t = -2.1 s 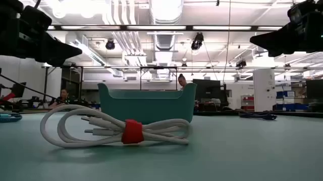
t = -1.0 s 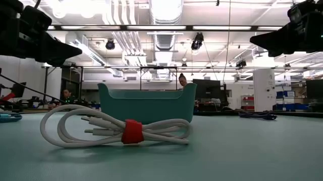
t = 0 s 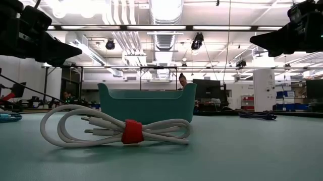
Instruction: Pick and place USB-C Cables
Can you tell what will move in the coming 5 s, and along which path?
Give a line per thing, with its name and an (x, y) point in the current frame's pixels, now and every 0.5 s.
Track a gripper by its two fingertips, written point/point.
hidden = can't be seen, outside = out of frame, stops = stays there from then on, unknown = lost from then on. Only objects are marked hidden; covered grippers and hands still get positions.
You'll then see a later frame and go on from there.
robot's left gripper: (79, 50)/(79, 50) (79, 50)/(79, 50) (80, 50)/(80, 50) (80, 50)/(80, 50) (75, 1)/(75, 1) outside outside stops
robot's right gripper: (250, 48)/(249, 49) (250, 48)/(249, 49) (250, 48)/(249, 49) (250, 34)/(249, 36) (241, 35)/(241, 36) (224, 30)/(225, 31) (210, 41)/(211, 42) (201, 56)/(202, 57) (214, 75)/(215, 75) (233, 94)/(234, 94) (249, 104)/(250, 104)

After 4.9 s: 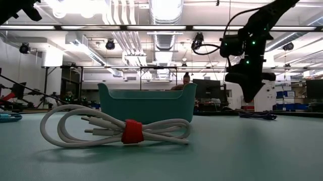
dark purple bundled cable: (258, 116) (258, 116) (258, 116) (258, 116) (258, 116) (258, 116) (257, 114) (246, 102) (235, 91) (222, 77) (201, 60)
robot's right gripper: (246, 103)/(248, 103) (248, 106)/(250, 106) (244, 106)/(251, 105) (244, 110)/(254, 110) (246, 116)/(256, 116) (249, 121)/(257, 120) (252, 121)/(254, 121) (249, 113)/(250, 113) (232, 92)/(233, 93) (211, 73)/(212, 74) (194, 54)/(195, 55)

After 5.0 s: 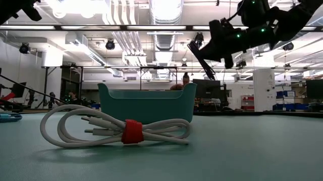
dark purple bundled cable: (201, 60) (190, 46) (185, 46) (180, 47) (174, 48) (169, 54) (163, 61) (158, 67) (154, 73) (149, 80) (148, 83)
robot's right gripper: (194, 54)/(195, 55) (185, 38)/(185, 40) (175, 29)/(176, 30) (166, 34)/(167, 36) (165, 44)/(166, 45) (152, 52)/(153, 53) (151, 61)/(151, 62) (146, 62)/(147, 63) (138, 66)/(139, 67) (138, 78)/(139, 79) (138, 84)/(139, 85)

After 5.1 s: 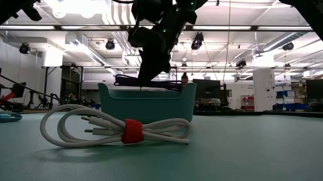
dark purple bundled cable: (148, 83) (148, 82) (148, 87) (148, 97) hidden hidden hidden hidden hidden hidden hidden
robot's right gripper: (138, 84)/(139, 85) (138, 84)/(138, 85) (137, 86)/(138, 87) (140, 101)/(141, 101) (141, 108)/(141, 108) (141, 113)/(141, 113) (141, 117)/(141, 116) (141, 119)/(142, 119) (141, 119)/(142, 119) (139, 111)/(141, 110) (137, 76)/(139, 77)

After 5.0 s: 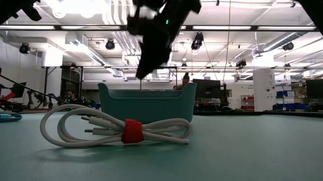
robot's left gripper: outside outside outside outside outside outside outside (122, 19)/(122, 19) (123, 66)/(123, 66) (111, 100)/(111, 100) (113, 105)/(113, 105)
robot's right gripper: (137, 76)/(139, 77) (135, 34)/(136, 37) (165, 20)/(164, 23) (190, 1)/(189, 3) outside outside (211, 14)/(211, 17) (217, 33)/(219, 35) stops

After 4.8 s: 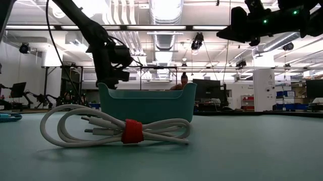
dark purple bundled cable: hidden hidden hidden hidden hidden hidden hidden hidden (114, 69) (124, 58) (143, 48)
green bundled cable: hidden hidden hidden hidden hidden hidden hidden hidden (114, 69) (124, 58) (143, 48)
robot's left gripper: (113, 106)/(113, 106) (112, 107)/(112, 107) (119, 104)/(119, 105) (114, 111)/(114, 112) (113, 113)/(113, 115) (112, 114)/(112, 114) (112, 114)/(112, 114) (109, 103)/(109, 103) (112, 76)/(112, 76) (128, 52)/(128, 52) (147, 40)/(147, 39)

